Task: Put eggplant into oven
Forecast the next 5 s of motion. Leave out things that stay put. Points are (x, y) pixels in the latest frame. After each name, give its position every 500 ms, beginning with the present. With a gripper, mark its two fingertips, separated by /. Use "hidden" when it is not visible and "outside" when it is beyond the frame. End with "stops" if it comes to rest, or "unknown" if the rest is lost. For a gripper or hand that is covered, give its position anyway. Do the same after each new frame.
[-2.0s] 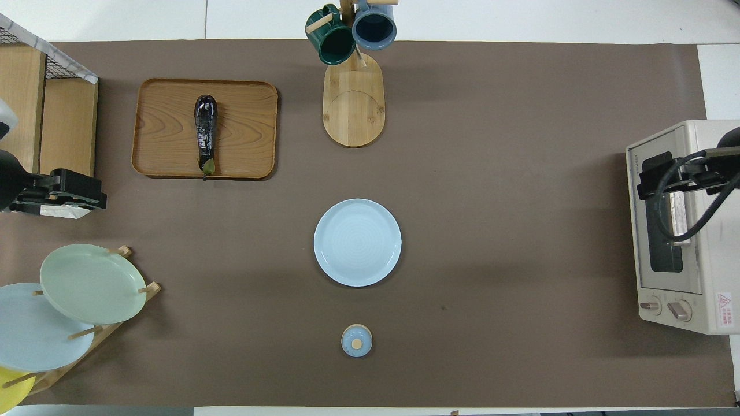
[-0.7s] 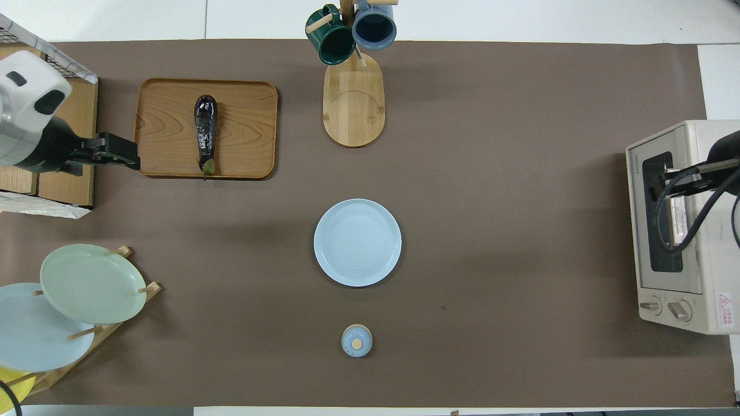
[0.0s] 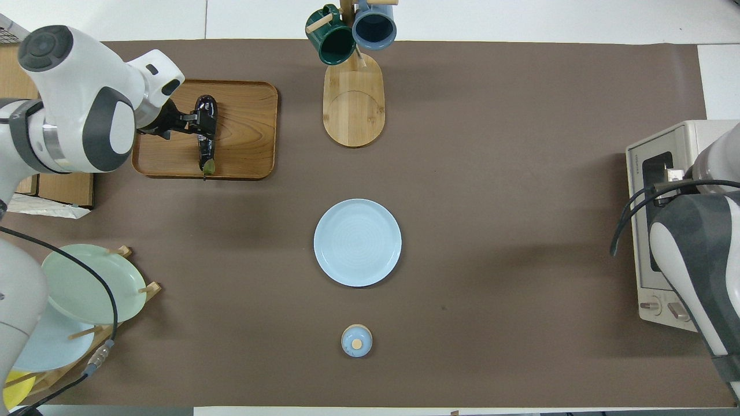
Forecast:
dark purple eggplant: (206, 135) (206, 135) (206, 135) (197, 127) (228, 157) (308, 212) (340, 239) (345, 241) stops
oven door with glass window: (664, 210) (664, 210) (660, 210) (636, 212) (614, 214) (603, 217) stops
robot's left gripper: (208, 132)/(167, 133) (223, 136)/(185, 134) (224, 137)/(190, 135) (202, 126)/(187, 126) (226, 156)/(208, 158) (326, 204)/(308, 205) (350, 237)/(335, 238) (358, 243)/(343, 244) (359, 237)/(330, 240) (302, 200)/(257, 205) (163, 182)/(112, 184)
robot's right gripper: (682, 202)/(682, 202) (683, 204)/(682, 204) (676, 205)/(675, 205) (631, 207)/(631, 207) (575, 211)/(575, 211) (561, 213)/(560, 213) (554, 216)/(554, 216) (533, 216)/(532, 216) (525, 213)/(496, 213) (488, 205)/(441, 204) (355, 233)/(307, 233)

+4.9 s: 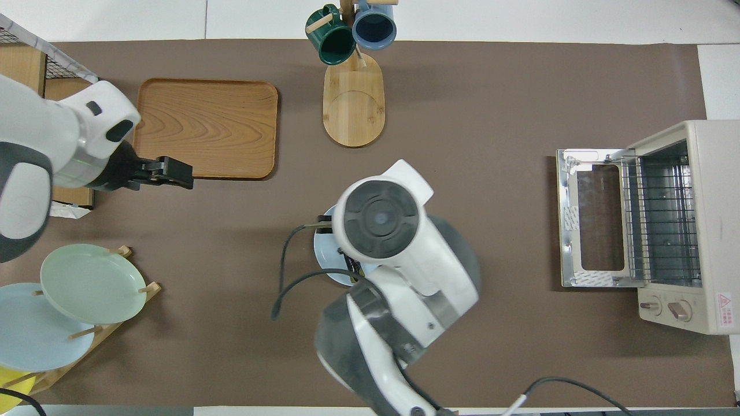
dark purple eggplant: (348, 243) (348, 243) (348, 243) (350, 243) (355, 244) (404, 221) (524, 204) hidden hidden hidden hidden
light blue plate: (357, 242) (357, 242) (357, 242) (359, 242) (363, 245) (405, 222) (524, 206) hidden (668, 207) (662, 210) (658, 211)
robot's left gripper: (180, 180)/(130, 182) (131, 201)/(76, 203) (117, 208)/(57, 209) (117, 203)/(57, 204) (113, 193)/(54, 193) (110, 191)/(51, 192) (103, 194)/(43, 195) (102, 193)/(41, 194) (97, 191)/(35, 192) stops
robot's right gripper: (377, 227)/(328, 227) (319, 242)/(286, 242) (323, 242)/(296, 242) (325, 248)/(304, 248) (322, 248)/(320, 248) (355, 229)/(354, 229) (473, 207)/(471, 207) (596, 217)/(594, 218) (629, 220)/(628, 220) (622, 222)/(620, 222) (631, 225)/(612, 229)

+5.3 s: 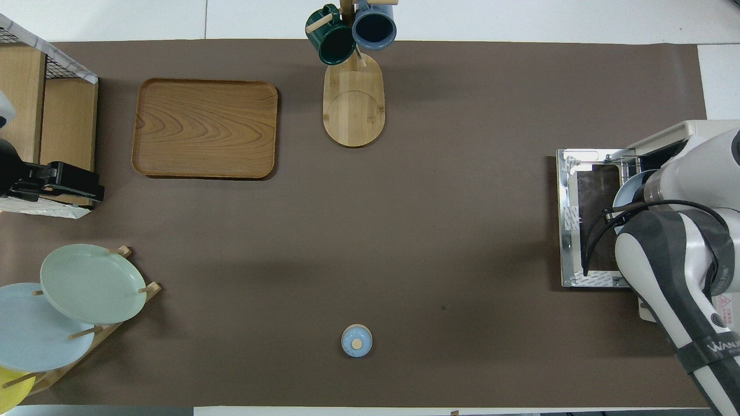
oven door with glass window: (599, 217) (599, 217) (599, 217) (599, 217) (602, 216) (625, 212) (650, 211) (664, 210) stops
robot's right gripper: (633, 218)/(612, 222) (553, 211)/(553, 211) (547, 222)/(547, 222) (552, 226)/(552, 226) (555, 225)/(554, 225) (611, 212)/(610, 212) (671, 210)/(670, 211) (685, 216)/(683, 216) (666, 204)/(646, 209) (692, 198)/(633, 206) (692, 196)/(632, 204)

